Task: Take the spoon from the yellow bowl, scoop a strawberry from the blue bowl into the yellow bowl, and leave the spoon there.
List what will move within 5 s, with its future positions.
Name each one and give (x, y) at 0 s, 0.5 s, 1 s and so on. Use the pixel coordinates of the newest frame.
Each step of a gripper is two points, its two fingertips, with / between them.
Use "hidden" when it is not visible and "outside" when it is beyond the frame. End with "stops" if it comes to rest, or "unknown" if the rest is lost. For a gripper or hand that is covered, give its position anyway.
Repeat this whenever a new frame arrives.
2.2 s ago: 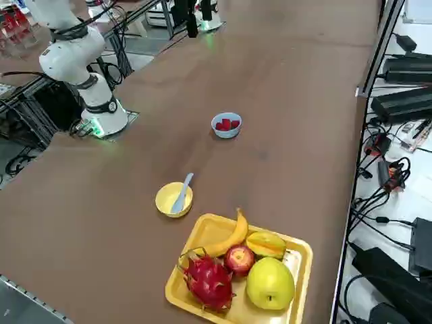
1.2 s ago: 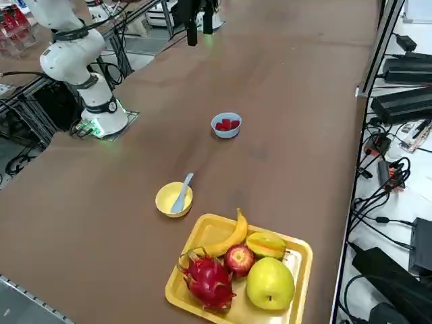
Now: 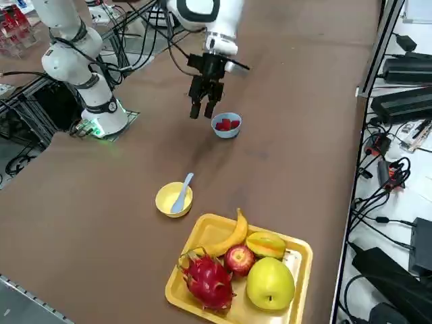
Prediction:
gripper: (193, 118)/(208, 118) (191, 137)/(205, 141) (192, 149)/(204, 155) (190, 157)/(200, 164) (189, 159)/(199, 167) (189, 163)/(199, 172) (191, 166)/(200, 175) (188, 168)/(197, 178) (186, 169)/(194, 180) stops

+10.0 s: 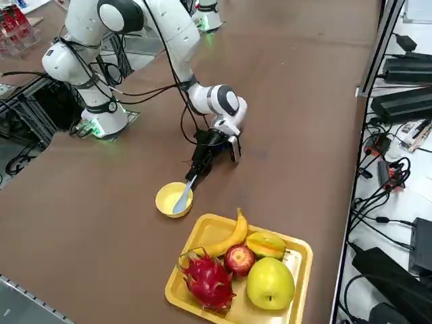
light blue spoon: (184, 197) (186, 195) (192, 181) (200, 156) (212, 133) (225, 112) (235, 97) (232, 99) (229, 101) (228, 104) (230, 107)
gripper: (188, 180)/(189, 182) (190, 180)/(190, 182) (195, 171)/(197, 172) (204, 140)/(205, 142) (216, 104)/(217, 105) (230, 83)/(231, 83) (234, 84)/(236, 84) (232, 87)/(233, 87) (225, 91)/(227, 90) (226, 97)/(227, 96) (227, 99)/(228, 98)

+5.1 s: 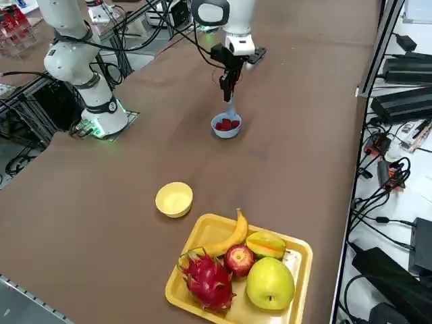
gripper: (228, 99)/(229, 98) (228, 100)/(229, 99) (227, 105)/(228, 104) (227, 109)/(228, 108) (227, 108)/(229, 107) (227, 107)/(229, 107) (226, 108)/(228, 107) (227, 107)/(228, 106) (227, 102)/(229, 102) (227, 100)/(229, 100) (226, 99)/(227, 99)

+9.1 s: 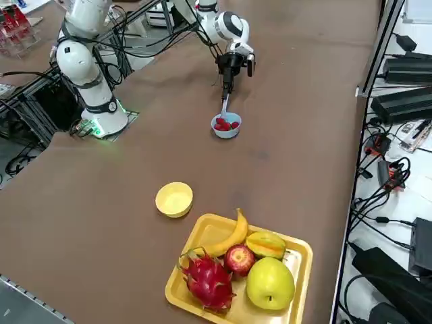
light blue spoon: (223, 112) (223, 112) (222, 112) (221, 113) (221, 112) (222, 111) (222, 110) (221, 107) (220, 105) (215, 113) (206, 132)
red strawberry: (221, 122) (220, 121) (219, 121) (219, 121) (219, 120) (220, 120) (219, 118) (218, 116) (217, 113) (211, 121) (200, 140)
gripper: (224, 100)/(225, 101) (222, 102)/(223, 103) (222, 99)/(222, 100) (222, 99)/(223, 100) (223, 99)/(223, 100) (223, 96)/(223, 98) (223, 95)/(223, 97) (225, 88)/(225, 90) (225, 86)/(225, 88) (222, 94)/(222, 96) (215, 111)/(215, 113)

